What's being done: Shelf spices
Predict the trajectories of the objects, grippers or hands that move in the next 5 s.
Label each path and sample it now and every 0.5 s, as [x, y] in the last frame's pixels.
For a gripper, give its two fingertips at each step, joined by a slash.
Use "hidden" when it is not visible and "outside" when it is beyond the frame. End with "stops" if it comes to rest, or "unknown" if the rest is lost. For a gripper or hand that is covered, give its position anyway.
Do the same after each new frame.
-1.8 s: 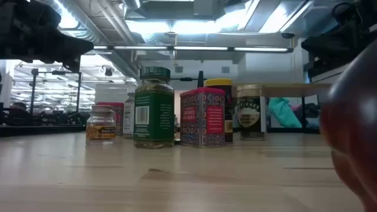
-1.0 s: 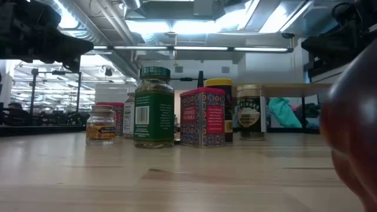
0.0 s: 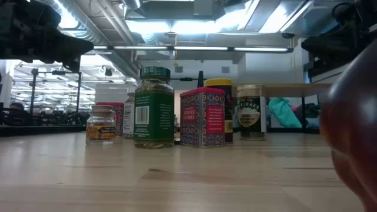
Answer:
robot's left gripper: [93, 48]/[93, 48] [93, 48]/[93, 48] [95, 48]/[95, 48] [94, 25]/[94, 25] [96, 17]/[96, 17] [93, 6]/[93, 6] outside outside stops
robot's right gripper: [305, 45]/[303, 47] [305, 45]/[303, 47] [305, 45]/[303, 47] [305, 45]/[303, 47] [303, 31]/[300, 34] [295, 16]/[294, 23] [276, 0]/[277, 18] [270, 35]/[269, 49] [265, 49]/[266, 59] [264, 67]/[261, 79] [270, 82]/[266, 93]

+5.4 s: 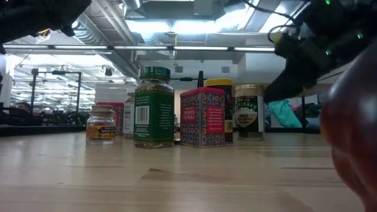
furikake jar with tan lid: [250, 112] [250, 112] [250, 112] [250, 112] [250, 111] [258, 90] [267, 64] [281, 57] [290, 70] [288, 72] [288, 72]
robot's right gripper: [264, 96]/[262, 104] [264, 92]/[263, 101] [251, 102]/[251, 109] [235, 97]/[238, 102] [237, 101]/[242, 103] [235, 71]/[242, 75] [249, 37]/[260, 39] [268, 55]/[282, 55] [277, 65]/[292, 66] [278, 70]/[293, 70] [276, 72]/[293, 72]

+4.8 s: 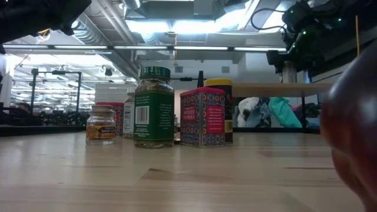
robot's right gripper: [276, 73]/[293, 73] [277, 59]/[294, 59] [260, 40]/[275, 42] [257, 70]/[272, 66] [268, 75]/[283, 67] [276, 78]/[291, 69] [263, 76]/[277, 68] [232, 51]/[240, 56] [208, 41]/[211, 55] [235, 70]/[230, 80] [221, 95]/[219, 98]

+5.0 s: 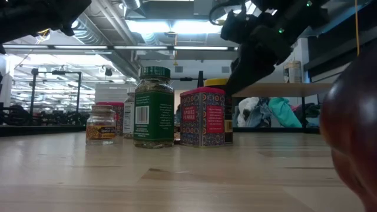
black canister with yellow lid: [219, 111] [219, 111] [218, 110] [225, 90] [248, 40] [283, 42] [303, 58] [310, 66] [310, 70] stops
robot's right gripper: [219, 95]/[218, 97] [214, 95]/[215, 96] [208, 100]/[210, 101] [214, 81]/[216, 82] [241, 30]/[247, 32] [275, 34]/[285, 34] [293, 53]/[305, 52] [303, 63]/[316, 61] [300, 67]/[313, 67] [301, 69]/[314, 69] [297, 70]/[310, 70]

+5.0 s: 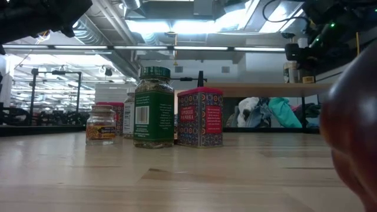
robot's right gripper: [296, 70]/[309, 70] [293, 71]/[305, 71] [292, 70]/[304, 70] [292, 69]/[304, 69] [292, 70]/[304, 69] [292, 70]/[304, 70] [291, 68]/[305, 68] [294, 58]/[311, 58] [289, 47]/[304, 49] [272, 15]/[280, 26] outside

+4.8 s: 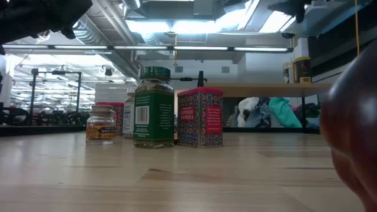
robot's left gripper: [92, 3]/[92, 3] [92, 3]/[92, 3] [91, 0]/[91, 0] outside outside outside outside [95, 8]/[95, 8] [114, 18]/[114, 18] [132, 33]/[131, 31] [136, 47]/[136, 42]
robot's right gripper: outside/[267, 4] outside outside/[227, 0] outside [211, 42]/[210, 51] [202, 71]/[208, 71] [198, 62]/[206, 64] [197, 61]/[205, 64] [195, 74]/[203, 74] [193, 70]/[201, 70] [193, 70]/[201, 70]

